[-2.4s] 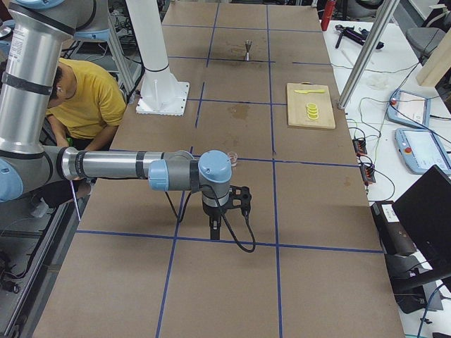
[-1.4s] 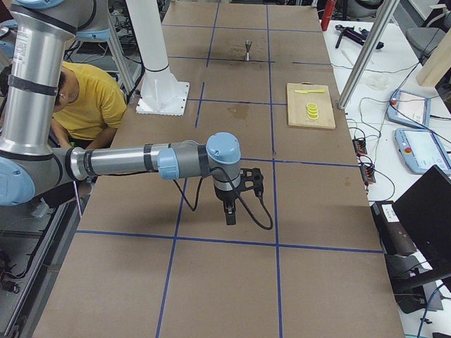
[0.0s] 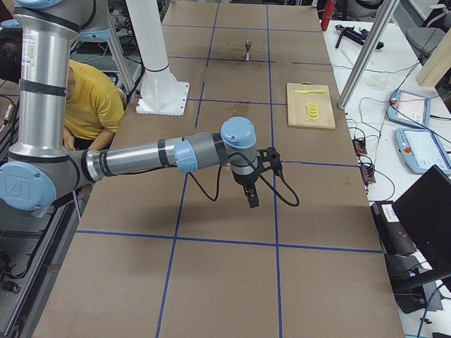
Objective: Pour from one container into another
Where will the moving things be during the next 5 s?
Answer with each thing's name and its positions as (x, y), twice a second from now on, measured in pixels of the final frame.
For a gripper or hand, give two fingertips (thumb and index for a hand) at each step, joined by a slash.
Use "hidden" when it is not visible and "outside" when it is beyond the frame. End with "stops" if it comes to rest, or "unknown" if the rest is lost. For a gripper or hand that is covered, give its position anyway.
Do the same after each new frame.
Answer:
human hand on the right: outside outside outside outside outside outside outside (77, 115)/(71, 120) (73, 124)/(68, 129) (69, 134)/(66, 138) (66, 145)/(63, 148)
robot's left gripper: outside (266, 17)/(258, 21) (260, 31)/(254, 35) (253, 38)/(249, 43) (249, 42)/(245, 49) (247, 46)/(243, 53) (246, 51)/(242, 58) (247, 54)/(244, 60) stops

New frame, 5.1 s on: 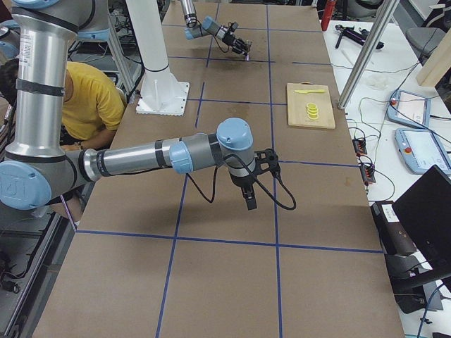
steel jigger: (248, 51) (248, 51) (248, 50) (248, 50) (247, 50) (246, 54) (244, 58) (241, 66) (244, 74) (246, 80) (242, 80)
robot's left gripper: (247, 55)/(246, 58) (248, 54)/(246, 58) (248, 54)/(246, 57) (248, 55)/(247, 56) (249, 52)/(248, 53) (249, 50)/(248, 52) (244, 62)/(242, 63) (241, 71)/(238, 72) (247, 79)/(243, 80) (247, 87)/(244, 88) (243, 87)/(239, 88)
robot's right gripper: (245, 184)/(252, 207) (245, 184)/(252, 206) (245, 184)/(252, 206) (246, 184)/(252, 206) (246, 183)/(253, 206) (246, 183)/(253, 206) (246, 183)/(252, 206) (246, 183)/(253, 206) (246, 183)/(253, 206) (250, 178)/(255, 201) (252, 158)/(254, 179)

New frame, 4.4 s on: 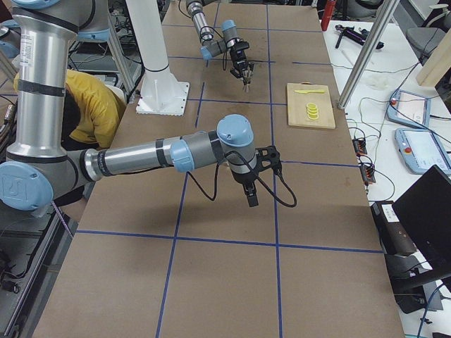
human hand on the left: outside outside outside outside (49, 161)/(42, 168) (51, 163)/(43, 170) (52, 165)/(44, 172) (50, 173)/(43, 181) (44, 185)/(37, 196) (39, 197)/(32, 211) (35, 205)/(29, 220)
human hand on the right: outside outside outside outside (42, 170)/(41, 177) (44, 170)/(42, 178) (46, 171)/(44, 179) (46, 178)/(43, 187) (42, 192)/(37, 201) (37, 206)/(32, 215) (35, 225)/(29, 235)
robot's right gripper: (248, 180)/(254, 203) (252, 164)/(255, 186) (248, 140)/(247, 159) (243, 133)/(241, 150) (239, 132)/(236, 147) (234, 136)/(231, 151) (232, 146)/(230, 160) (231, 151)/(230, 165) (232, 152)/(230, 165) (233, 154)/(231, 166) (234, 158)/(233, 166)

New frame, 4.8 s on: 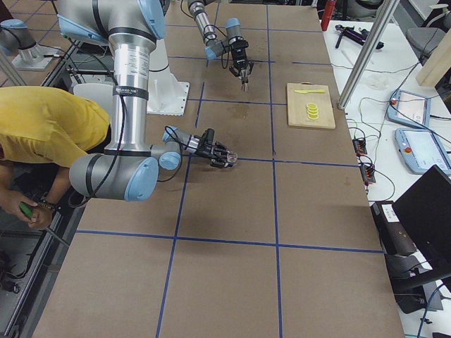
small clear glass cup: (232, 159) (235, 153) (239, 147) (242, 139) (247, 119) (251, 102) (254, 88) (255, 76) (253, 75) (250, 73) (247, 71)
human hand on the right: (35, 214)/(29, 224) (35, 244)/(30, 254) (35, 273)/(32, 285) (35, 298)/(33, 310) outside outside outside outside outside outside outside
robot's right gripper: (234, 157)/(233, 166) (235, 156)/(234, 164) (239, 151)/(238, 158) (245, 142)/(246, 148) (248, 123)/(251, 128) (252, 100)/(255, 104) (255, 84)/(258, 86) (255, 81)/(259, 82) (250, 80)/(253, 80) (247, 80)/(250, 78) (247, 76)/(250, 74)

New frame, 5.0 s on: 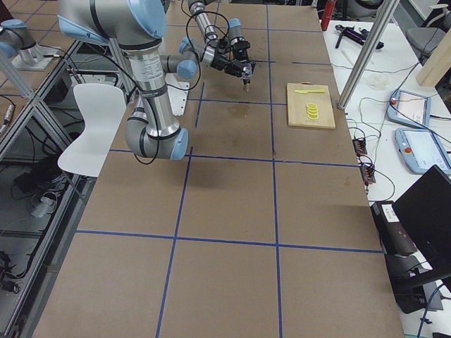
robot's right gripper: (247, 76)/(250, 74) (247, 77)/(251, 73) (249, 77)/(253, 72) (251, 77)/(254, 72) (251, 76)/(254, 70) (251, 75)/(255, 69) (251, 74)/(255, 67) (251, 75)/(255, 68) (251, 74)/(255, 67) (252, 71)/(256, 66) (255, 78)/(259, 75)

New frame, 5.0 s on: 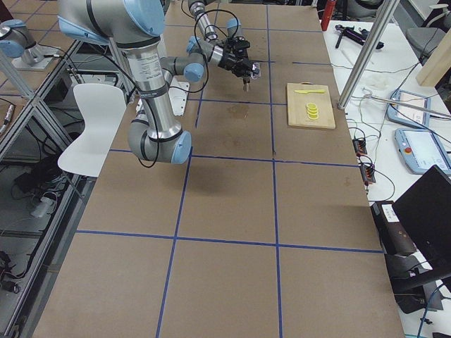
steel jigger: (246, 80) (248, 75) (250, 71) (248, 62) (245, 51) (243, 45) (243, 43) (242, 42) (243, 44) (243, 45) (241, 48)
small clear glass cup: (256, 70) (256, 79) (256, 87) (257, 90) stops
robot's left gripper: (247, 86)/(244, 86) (248, 85)/(244, 85) (251, 78)/(248, 78) (252, 68)/(249, 68) (246, 56)/(243, 56) (246, 46)/(243, 46) (245, 43)/(243, 43) (242, 47)/(240, 48) (245, 46)/(243, 47) (244, 48)/(242, 50) (241, 52)/(239, 54)
robot's right gripper: (255, 77)/(259, 74) (256, 86)/(260, 86) (256, 92)/(260, 93) stops

